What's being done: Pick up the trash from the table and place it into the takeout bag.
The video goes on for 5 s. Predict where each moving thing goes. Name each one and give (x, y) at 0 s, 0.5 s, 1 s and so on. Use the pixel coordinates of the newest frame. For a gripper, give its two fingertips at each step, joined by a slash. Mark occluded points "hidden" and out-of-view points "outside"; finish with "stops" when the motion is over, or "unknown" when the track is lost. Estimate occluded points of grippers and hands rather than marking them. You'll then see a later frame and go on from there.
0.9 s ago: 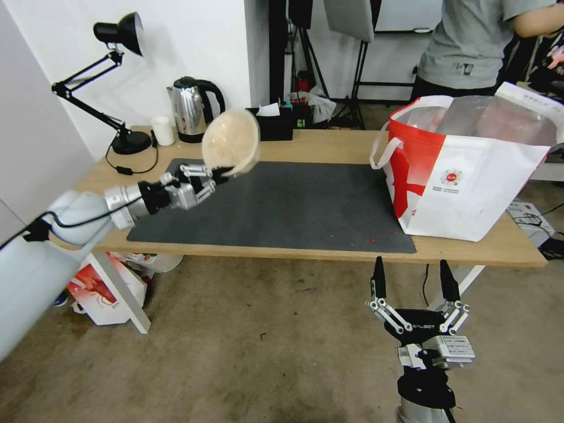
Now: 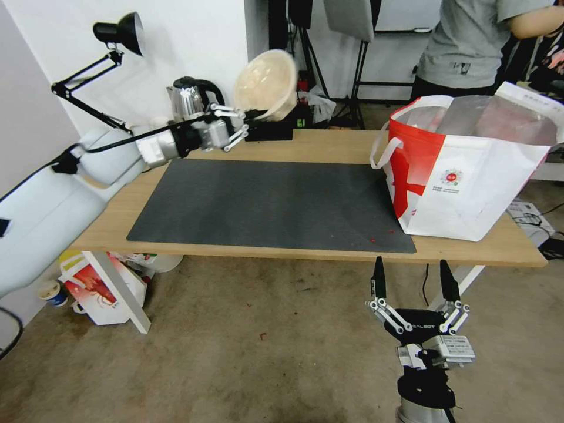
beige disposable bowl: (266, 85) (308, 59) (349, 60) (384, 59) (412, 60) (437, 69) (461, 80) hidden hidden hidden hidden
robot's left gripper: (273, 112)/(273, 113) (306, 90)/(306, 91) (359, 87)/(359, 88) (386, 86)/(386, 87) (409, 84)/(409, 85) (439, 96)/(439, 97) (459, 107)/(459, 108) (458, 108)/(457, 116) (469, 94)/(461, 132) (463, 84)/(451, 139) (428, 77)/(428, 132)

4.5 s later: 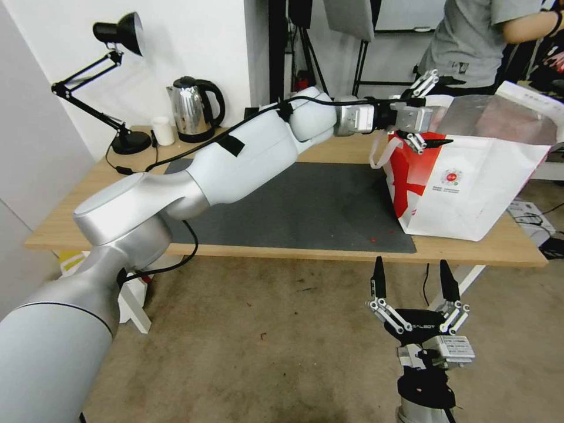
robot's left gripper: (463, 84)/(451, 139) (428, 77)/(428, 132) (403, 63)/(412, 118) (366, 39)/(387, 92) (307, 36)/(339, 82) (269, 49)/(308, 90) (208, 60)/(257, 94) (175, 79)/(231, 108) (139, 104)/(202, 125) (112, 140)/(179, 153) (115, 179)/(181, 188)

